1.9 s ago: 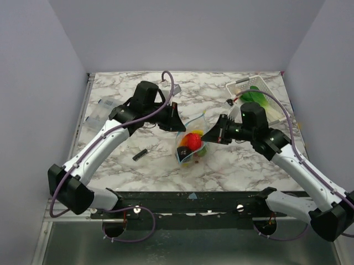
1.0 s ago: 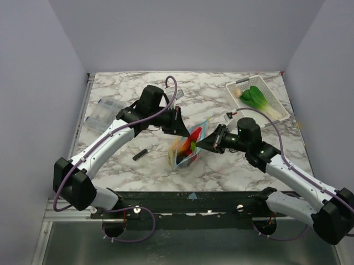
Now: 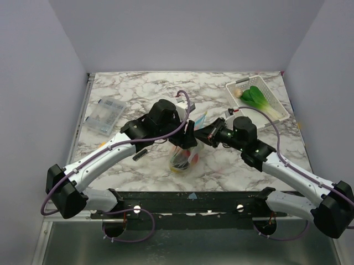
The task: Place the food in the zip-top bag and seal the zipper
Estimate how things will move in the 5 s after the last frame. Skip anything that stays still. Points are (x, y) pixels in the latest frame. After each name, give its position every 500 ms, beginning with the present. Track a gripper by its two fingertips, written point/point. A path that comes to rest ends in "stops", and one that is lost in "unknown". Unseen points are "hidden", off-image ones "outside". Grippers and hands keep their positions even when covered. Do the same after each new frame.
clear zip-top bag of colorful food: (186, 148) (183, 146) (181, 148) (182, 152) (181, 153) (180, 157) stops
robot's left gripper: (188, 138)/(196, 143) (184, 135)/(184, 135) (178, 137)/(178, 137) (182, 141)/(182, 141) (183, 144)/(183, 144) (179, 139)/(185, 143) (191, 122)/(200, 131) (193, 130)/(194, 131) (196, 133)/(197, 134) (196, 131)/(199, 134) (199, 125)/(203, 129)
robot's right gripper: (192, 133)/(192, 133) (194, 117)/(204, 118) (204, 118)/(213, 110) (205, 132)/(208, 121) (200, 135)/(201, 122) (199, 133)/(199, 129) (199, 132)/(199, 129) (198, 133)/(199, 128) (198, 133)/(198, 127) (196, 132)/(196, 132) (196, 131)/(196, 131)

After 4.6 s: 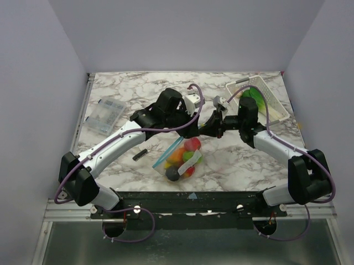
robot's left gripper: (196, 130)/(200, 134) (200, 126)/(204, 130) (204, 124)/(205, 125) (203, 124)/(204, 125) (201, 127)/(202, 128) (194, 131)/(197, 135) (194, 132)/(195, 132) (196, 132)/(197, 133) (196, 134)/(197, 134) (198, 133)/(198, 133) (188, 131)/(194, 139)
robot's right gripper: (196, 132)/(196, 132) (197, 131)/(197, 131) (196, 131)/(196, 131) (197, 131)/(197, 131) (197, 130)/(197, 130) (198, 127)/(198, 127) (199, 129)/(201, 124) (194, 142)/(194, 132) (191, 141)/(192, 128) (191, 142)/(190, 135) (190, 139)/(190, 139)

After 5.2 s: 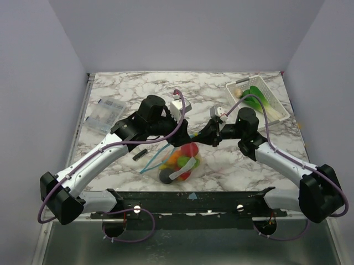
robot's left gripper: (186, 134)/(192, 140) (187, 136)/(187, 137) (186, 136)/(187, 137) (187, 137)/(187, 137) (187, 139)/(187, 139) (187, 138)/(187, 139) (185, 141)/(185, 142) (187, 139)/(187, 139) (187, 139)/(187, 139) (185, 139)/(187, 142) (184, 140)/(185, 140)
robot's right gripper: (191, 139)/(191, 139) (194, 136)/(195, 128) (196, 127)/(196, 120) (194, 135)/(193, 129) (191, 136)/(190, 131) (190, 133)/(190, 133) (184, 138)/(184, 137) (189, 142)/(189, 132) (195, 139)/(196, 129) (192, 137)/(192, 137) (195, 141)/(194, 135)

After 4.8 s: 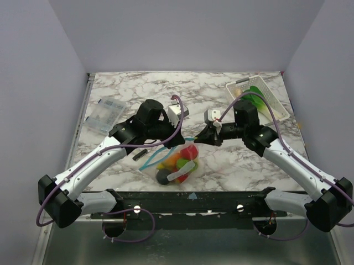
robot's left gripper: (185, 141)/(185, 141) (185, 140)/(185, 140) (184, 140)/(184, 140) (185, 140)/(185, 140) (184, 141)/(184, 141) (182, 140)/(182, 140) (185, 141)/(185, 141) (185, 141)/(185, 141) (185, 141)/(185, 141) (186, 133)/(191, 140) (191, 131)/(193, 133)
robot's right gripper: (194, 140)/(194, 139) (194, 136)/(194, 128) (194, 137)/(194, 132) (193, 136)/(193, 135) (188, 139)/(187, 138) (184, 144)/(183, 137) (197, 147)/(200, 134) (195, 139)/(196, 131) (194, 136)/(194, 136) stops

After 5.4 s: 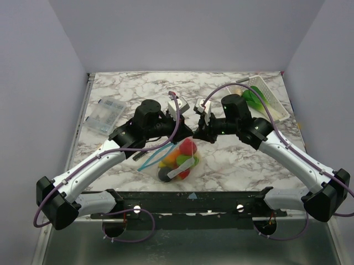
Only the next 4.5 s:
clear zip-top bag of colorful food: (173, 158) (176, 155) (184, 143) (190, 138) (190, 135) (185, 123) (181, 117) stops
robot's left gripper: (193, 132)/(193, 133) (189, 129)/(190, 129) (182, 134)/(182, 135) (172, 143)/(172, 144) (160, 141)/(168, 148) (137, 131)/(153, 139) (131, 135)/(147, 142) (122, 131)/(143, 140) (103, 126)/(126, 134) (94, 126)/(116, 132)
robot's right gripper: (192, 136)/(192, 136) (192, 128)/(192, 128) (206, 116)/(206, 116) (212, 113)/(212, 113) (214, 111)/(214, 111) (209, 103)/(209, 103) (202, 102)/(211, 103) (219, 94)/(239, 94) (261, 107)/(281, 108) (279, 108)/(298, 113)

